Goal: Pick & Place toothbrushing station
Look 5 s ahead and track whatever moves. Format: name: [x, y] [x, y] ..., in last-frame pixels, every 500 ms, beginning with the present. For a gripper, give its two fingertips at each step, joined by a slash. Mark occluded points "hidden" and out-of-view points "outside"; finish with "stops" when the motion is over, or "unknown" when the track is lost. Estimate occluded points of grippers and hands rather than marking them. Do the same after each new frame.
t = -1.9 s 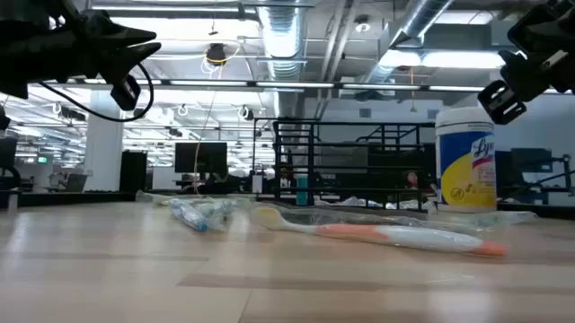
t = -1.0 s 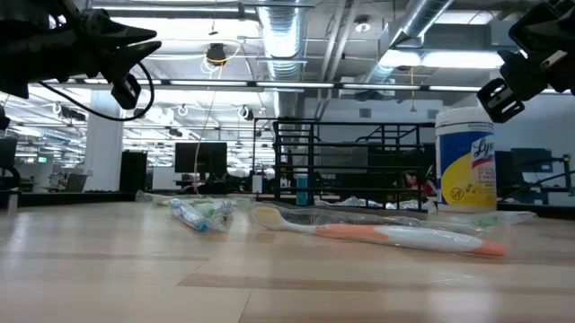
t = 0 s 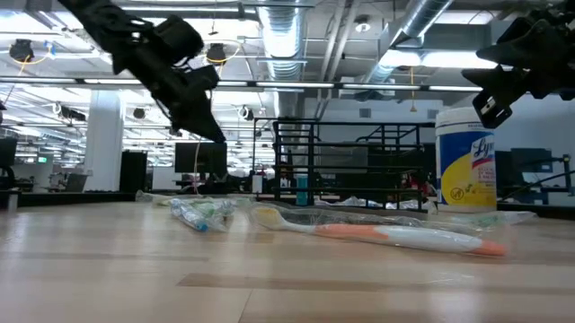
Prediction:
wrapped green toothbrush: [208, 201] [208, 201] [208, 201] [208, 201] [208, 201] [208, 201] [209, 195] [217, 170] [242, 120] [271, 63] [301, 49]
robot's left gripper: [225, 142]/[225, 142] [228, 174]/[230, 174] [224, 177]/[226, 179] [227, 181]/[231, 184] [221, 197]/[225, 201] [221, 199]/[223, 202] [224, 200]/[224, 200] [240, 160]/[240, 160] [260, 106]/[260, 106] [290, 30]/[290, 30] [321, 15]/[321, 15]
robot's right gripper: [475, 59]/[462, 74] [467, 64]/[456, 78] [461, 67]/[452, 81] [461, 60]/[451, 73] [461, 60]/[451, 73] [461, 60]/[451, 73] [461, 60]/[451, 73] [461, 59]/[451, 72] [461, 48]/[451, 62] [457, 42]/[447, 56] [442, 31]/[433, 46]

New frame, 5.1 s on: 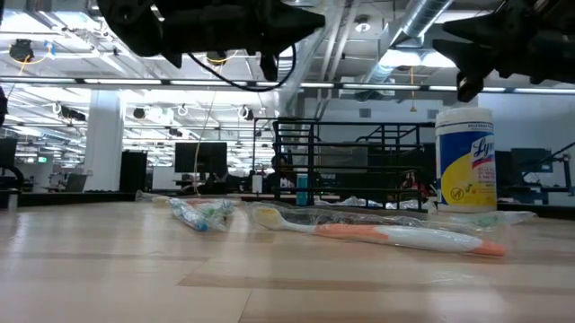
wrapped green toothbrush: [307, 52] [313, 45] [315, 42] [315, 41] [315, 41] [316, 40] [320, 41] [342, 39] [375, 36] [387, 58] [392, 85]
robot's left gripper: [325, 21]/[325, 21] [329, 10]/[329, 10] [329, 5]/[329, 5] [329, 4]/[329, 4] [329, 4]/[329, 4] [329, 4]/[329, 4] [329, 5]/[329, 4] outside outside outside outside
robot's right gripper: [439, 30]/[430, 44] [395, 25]/[389, 39] outside/[349, 6] outside/[333, 1] outside outside outside [359, 3]/[359, 3] [385, 10]/[385, 11] [390, 31]/[390, 31] [394, 48]/[394, 48]

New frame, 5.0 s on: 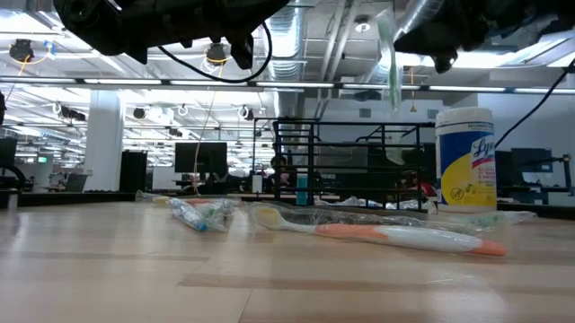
wrapped green toothbrush: [392, 85] [393, 99] [396, 124] [393, 137] stops
robot's right gripper: [394, 48]/[394, 48] [397, 62]/[397, 62] [404, 81]/[404, 81] [394, 98]/[394, 98] [396, 99]/[395, 101] [400, 92]/[396, 99] [424, 101]/[416, 110] [473, 117]/[460, 125] [489, 160]/[480, 164] [485, 194]/[475, 193] [475, 210]/[458, 207]

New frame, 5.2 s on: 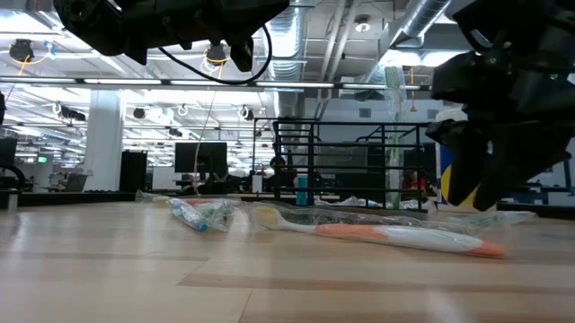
wrapped green toothbrush: [492, 219] [492, 219] [494, 219] [512, 221] [519, 200] [511, 131] [473, 72] [444, 40] [419, 13] stops
robot's right gripper: [475, 207]/[452, 203] [486, 231]/[462, 224] [475, 225]/[461, 221] [482, 224]/[481, 224] [494, 203]/[494, 203] [477, 112]/[477, 112] [443, 42]/[443, 42] outside outside outside outside

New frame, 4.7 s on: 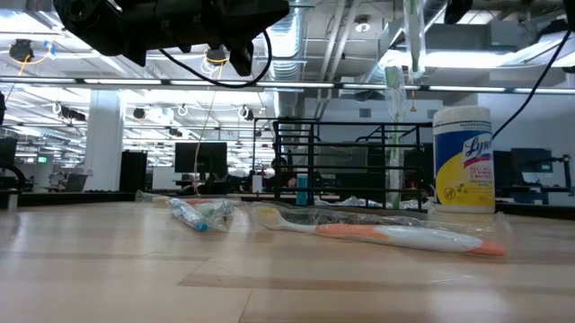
wrapped green toothbrush: [412, 11] [418, 16] [398, 49] [395, 63] [392, 76] [391, 92] [392, 113] [393, 130] [393, 130] [390, 122] [387, 118]
robot's right gripper: outside outside [398, 0]/[398, 0] [386, 28]/[386, 28] [387, 37]/[387, 37] [382, 51]/[382, 51] [379, 78]/[379, 78] [379, 99]/[379, 99] [380, 102]/[380, 102] [382, 92]/[381, 95] [388, 81]/[385, 84]

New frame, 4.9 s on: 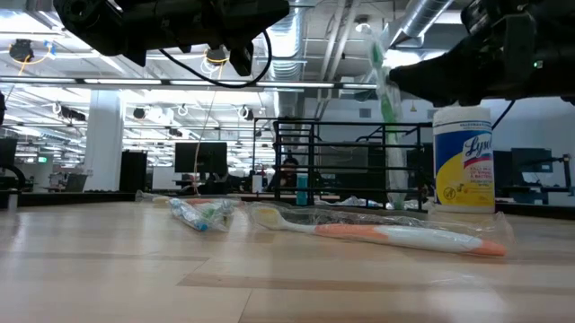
wrapped green toothbrush: [388, 115] [384, 133] [382, 142] stops
wrapped green toothbrush: [217, 214] [217, 214] [217, 214] [217, 214] [217, 214] [217, 214] [217, 214] [226, 214] [232, 214] [232, 214] [239, 213]
robot's left gripper: [289, 8]/[289, 8] [289, 10]/[289, 10] [289, 11]/[289, 11] [278, 56]/[278, 56] [223, 108]/[223, 108] [210, 169]/[218, 154] [218, 179]/[229, 165] [223, 209]/[235, 197] [220, 215]/[232, 205] [228, 211]/[241, 200] [238, 218]/[241, 215]
robot's right gripper: [388, 78]/[385, 82] [389, 91]/[386, 95] [393, 81]/[389, 86] [403, 47]/[397, 54] [372, 50]/[367, 56] [358, 49]/[354, 54] stops

